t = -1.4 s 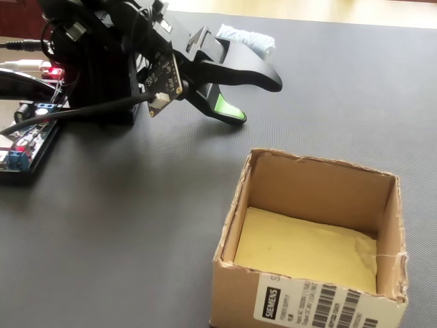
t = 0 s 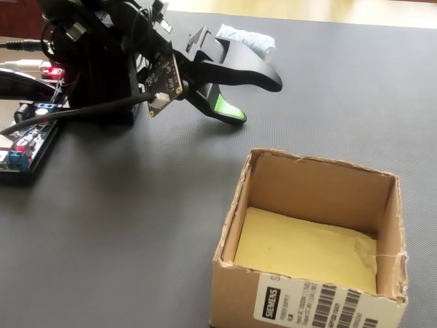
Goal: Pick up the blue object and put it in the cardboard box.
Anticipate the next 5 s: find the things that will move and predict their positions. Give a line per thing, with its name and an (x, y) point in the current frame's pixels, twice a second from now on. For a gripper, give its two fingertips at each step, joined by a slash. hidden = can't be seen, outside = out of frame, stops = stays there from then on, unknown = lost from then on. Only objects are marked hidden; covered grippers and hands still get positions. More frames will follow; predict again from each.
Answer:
light blue yarn spool: (244, 49) (244, 49) (244, 49) (244, 49) (244, 49) (244, 49) (246, 48) (250, 47) (255, 44) (259, 46) (280, 40)
black robot gripper: (244, 121)/(279, 87) (244, 118)/(279, 83) (244, 115)/(279, 79) (238, 105)/(271, 66) (224, 85)/(252, 41) (226, 63)/(254, 19) (229, 55)/(263, 19) (225, 64)/(262, 34) (236, 61)/(267, 35) (247, 62)/(271, 37) (268, 57)/(297, 31)

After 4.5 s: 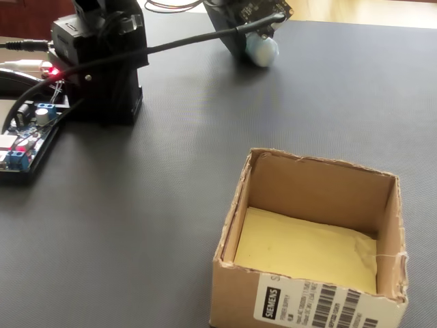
light blue yarn spool: (259, 46) (280, 40) (289, 49) (297, 58) (308, 66) (326, 131) (316, 236) stops
black robot gripper: (247, 62)/(271, 37) (268, 57)/(297, 31) (277, 70)/(308, 43) (286, 83)/(318, 56) (293, 94)/(324, 70) (312, 156)/(336, 145) (319, 156)/(342, 127) (326, 101)/(358, 61) (308, 76)/(344, 33) (269, 94)/(303, 55) (253, 107)/(288, 71)

